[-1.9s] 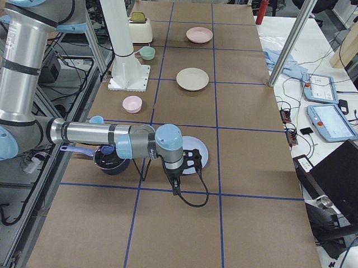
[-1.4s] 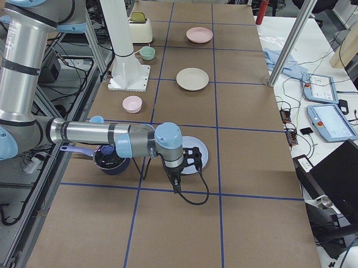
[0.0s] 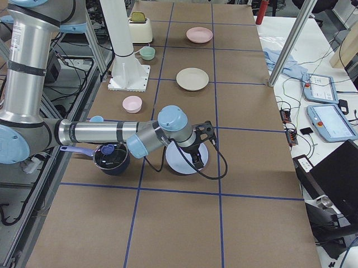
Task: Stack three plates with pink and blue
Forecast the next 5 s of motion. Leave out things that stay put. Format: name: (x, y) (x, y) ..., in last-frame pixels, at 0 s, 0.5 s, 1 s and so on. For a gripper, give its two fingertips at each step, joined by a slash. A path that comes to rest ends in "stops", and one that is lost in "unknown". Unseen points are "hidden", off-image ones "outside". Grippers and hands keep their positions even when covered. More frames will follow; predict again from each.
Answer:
pink plate: (199, 35) (199, 35) (199, 35) (199, 35) (196, 36) (194, 41) (194, 49) (194, 56) (193, 63) (193, 70) (192, 77)
robot's left gripper: (214, 1)/(209, 5) (206, 13)/(203, 17) (202, 25)/(200, 28) (199, 31)/(198, 33) (199, 32)/(198, 33) (200, 29)/(200, 30) (203, 26)/(203, 26) (198, 45)/(198, 45) (194, 63)/(194, 63) (193, 67)/(193, 67) (194, 68)/(194, 68)

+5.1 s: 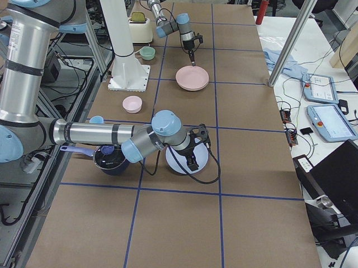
blue plate: (187, 155) (187, 155) (187, 155) (187, 155) (187, 155) (187, 154) (186, 149) (187, 139) (202, 110) (199, 96) (196, 83)
robot's left gripper: (194, 68)/(194, 68) (194, 61)/(193, 64) (200, 36)/(196, 40) (207, 21)/(200, 26) stops
robot's right gripper: (192, 148)/(197, 166) (191, 148)/(196, 167) (186, 150)/(188, 169) (181, 155)/(182, 171) (182, 168)/(182, 180) (183, 169)/(183, 179) (184, 170)/(184, 173) (187, 156)/(187, 156) (202, 123)/(202, 124) (206, 96)/(206, 97) (200, 87)/(200, 87)

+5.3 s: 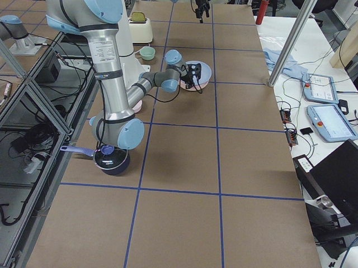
robot's left gripper: (207, 21)/(201, 26) (207, 21)/(201, 26) (207, 21)/(201, 26) (207, 21)/(201, 26) (207, 21)/(201, 26) (208, 18)/(203, 24) (210, 11)/(205, 17) (211, 1)/(205, 7) outside outside/(196, 2) outside/(193, 3)
robot's right gripper: (194, 85)/(193, 86) (191, 84)/(191, 85) (191, 85)/(191, 86) (192, 86)/(192, 86) (195, 80)/(195, 88) (208, 82)/(207, 92) (216, 105)/(221, 117) (197, 148)/(204, 165) (177, 169)/(180, 188) (174, 173)/(176, 192) (174, 173)/(176, 193)

